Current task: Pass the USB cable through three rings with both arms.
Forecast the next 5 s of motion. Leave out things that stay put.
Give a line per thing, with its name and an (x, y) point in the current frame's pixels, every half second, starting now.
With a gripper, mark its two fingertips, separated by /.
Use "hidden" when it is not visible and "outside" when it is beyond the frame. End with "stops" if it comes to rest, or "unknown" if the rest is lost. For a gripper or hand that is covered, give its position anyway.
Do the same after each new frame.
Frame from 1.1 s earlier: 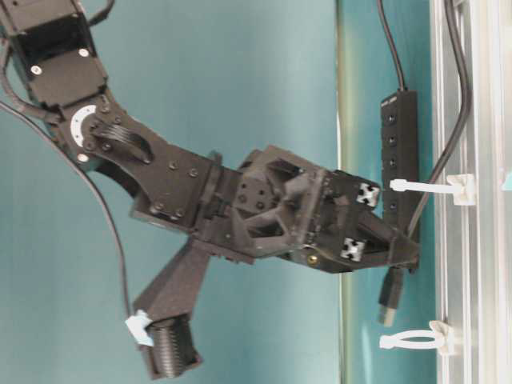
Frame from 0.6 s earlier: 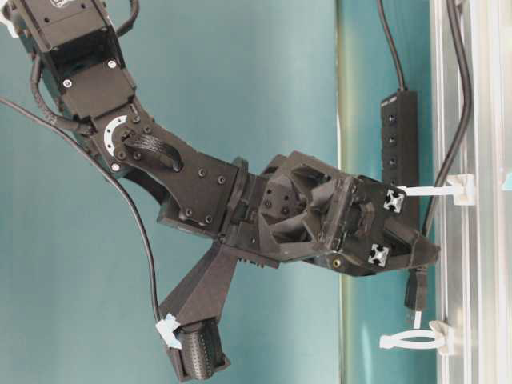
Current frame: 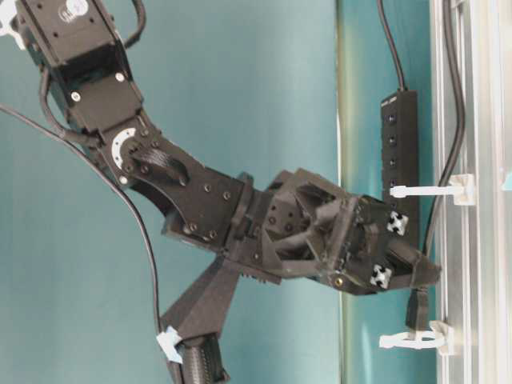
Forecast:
black USB cable: (448, 168) (444, 181) (443, 184) (446, 190) stops
left gripper: (439, 276)/(438, 270) (439, 297)/(438, 291) (442, 302)/(439, 296) (439, 315)/(438, 309) (437, 325)/(436, 318) (437, 327)/(436, 321) (437, 327)/(437, 320) (438, 326)/(437, 320) (438, 326)/(437, 320) (448, 328)/(433, 317) (450, 318)/(419, 304)
right gripper: outside outside outside outside outside outside outside (446, 370)/(419, 354) (441, 367)/(425, 360) (437, 367)/(425, 362) (434, 369)/(422, 363)

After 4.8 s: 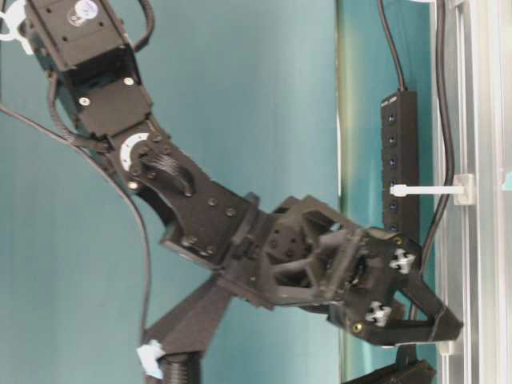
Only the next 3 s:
black USB cable: (446, 192) (448, 194) (451, 195) (452, 197) stops
left gripper: (461, 330)/(428, 314) (436, 302)/(406, 290) (411, 274)/(384, 266) (385, 253)/(362, 248) (368, 246)/(346, 242) (361, 248)/(346, 244) (358, 254)/(352, 252)

